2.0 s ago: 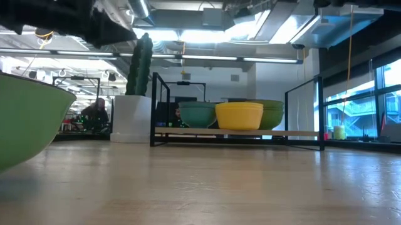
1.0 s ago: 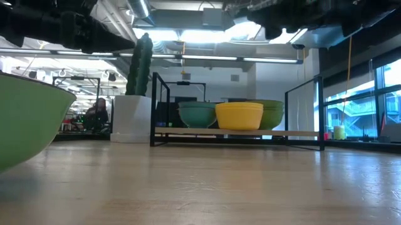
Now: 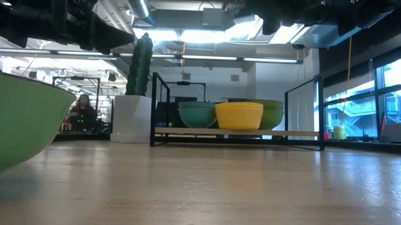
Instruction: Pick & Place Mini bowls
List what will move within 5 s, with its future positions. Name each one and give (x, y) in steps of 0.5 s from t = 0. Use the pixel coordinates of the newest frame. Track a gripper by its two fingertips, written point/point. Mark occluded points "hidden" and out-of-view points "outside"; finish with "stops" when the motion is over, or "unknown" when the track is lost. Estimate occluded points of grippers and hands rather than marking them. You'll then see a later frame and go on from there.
left gripper: (135, 39)/(132, 37) (120, 26)/(117, 24) (120, 21)/(117, 20) (126, 14)/(123, 13) (130, 16)/(127, 14) (130, 23)/(128, 21) (133, 29)/(131, 27) (136, 37)/(133, 35) (138, 43)/(135, 41) (138, 47)/(136, 45) (139, 49)/(137, 48)
right gripper: (234, 15)/(238, 9) (234, 15)/(239, 10) (256, 8)/(260, 4) (244, 12)/(248, 6) (234, 15)/(238, 8) (233, 17)/(238, 12) (233, 20)/(238, 15) (252, 28)/(252, 21) (284, 41)/(276, 30) (307, 62)/(302, 54) (334, 75)/(330, 70)

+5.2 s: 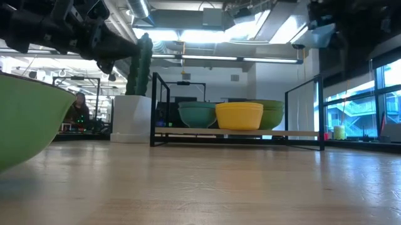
left gripper: (140, 51)/(137, 49) (141, 46)/(139, 44) (142, 44)/(139, 42) (141, 42)/(138, 41) (140, 38)/(138, 36) (142, 28)/(139, 26) (140, 19)/(137, 17) (142, 24)/(139, 22) stops
right gripper: (347, 77)/(342, 72) (366, 77)/(359, 73) (363, 76)/(351, 74) (360, 76)/(347, 74) (358, 75)/(347, 72) (325, 66)/(320, 63) (301, 56)/(298, 52) (292, 50)/(289, 47) (291, 49)/(288, 45) (293, 43)/(290, 39) (296, 36)/(293, 32)

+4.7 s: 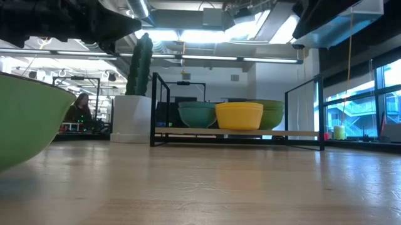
yellow mini bowl: hidden hidden hidden hidden hidden hidden hidden hidden hidden (399, 47) (335, 27)
left gripper: (142, 25)/(139, 23) (143, 28)/(140, 27) (143, 30)/(141, 28) (143, 32)/(140, 31) (142, 37)/(140, 35) (142, 41)/(140, 39) (142, 43)/(140, 41) stops
right gripper: (296, 39)/(293, 36) (297, 33)/(293, 30) (317, 24)/(314, 20) (373, 72)/(370, 66) outside outside outside outside outside (399, 41)/(390, 44) outside

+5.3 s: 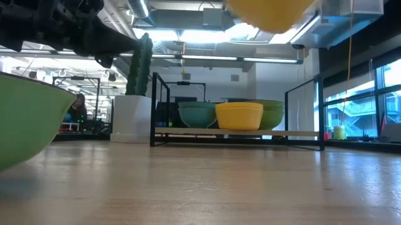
yellow mini bowl: (271, 7) (229, 24) (229, 57) (227, 60) (232, 62) (236, 63) (240, 65) (245, 67) (241, 77) (240, 96) (241, 103)
left gripper: (140, 46)/(138, 44) (139, 50)/(137, 48) (138, 60)/(136, 58) (136, 64)/(134, 62) (136, 66)/(134, 65) (138, 63)/(135, 61) stops
right gripper: outside (253, 36)/(246, 26) (252, 63)/(244, 58) (249, 67)/(242, 62) (252, 68)/(245, 63) (255, 69)/(247, 64) (256, 70)/(249, 65) (258, 71)/(252, 67) (251, 80)/(246, 77) (250, 98)/(245, 95) (248, 104)/(243, 101)

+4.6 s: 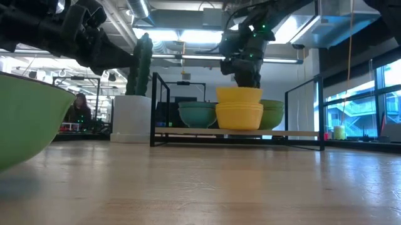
yellow mini bowl: (239, 99) (241, 104) (242, 107) (241, 107) (241, 111) stops
left gripper: (138, 62)/(136, 60) (138, 61)/(136, 59) (139, 61)/(136, 59) (139, 60)/(137, 58) (139, 60)/(137, 58) (137, 63)/(135, 61) (132, 63)/(130, 61) (134, 53)/(131, 51) (135, 45)/(133, 43) (139, 46)/(137, 44) (143, 47)/(140, 45)
right gripper: (250, 101)/(245, 98) (248, 105)/(243, 102) (246, 105)/(241, 103) (248, 94)/(237, 99) (247, 77)/(231, 91) (241, 15)/(228, 9) outside outside (304, 14)/(309, 7) (300, 14)/(306, 9) (297, 14)/(303, 10)

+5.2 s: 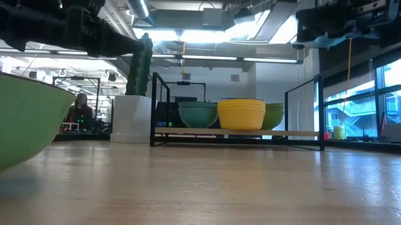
light green bowl with floral interior: (25, 120) (25, 120) (25, 120) (25, 120) (25, 120) (25, 120) (25, 120) (31, 118) (38, 116) (36, 128) (76, 124)
left gripper: (144, 47)/(142, 45) (144, 36)/(142, 34) (143, 48)/(140, 46) (138, 57)/(136, 56) (135, 70)/(132, 68) (132, 78)/(130, 76) (132, 78)/(130, 76) (132, 78)/(130, 76) (132, 78)/(130, 76) (132, 78)/(130, 76) (135, 83)/(133, 80)
right gripper: (295, 14)/(301, 11) (262, 25)/(268, 20) (186, 40)/(190, 33) (118, 70)/(114, 58) (92, 81)/(79, 60) (74, 93)/(51, 67) (66, 105)/(36, 83) (73, 113)/(47, 90) (80, 120)/(57, 98) (60, 112)/(36, 101) (105, 105)/(89, 94)

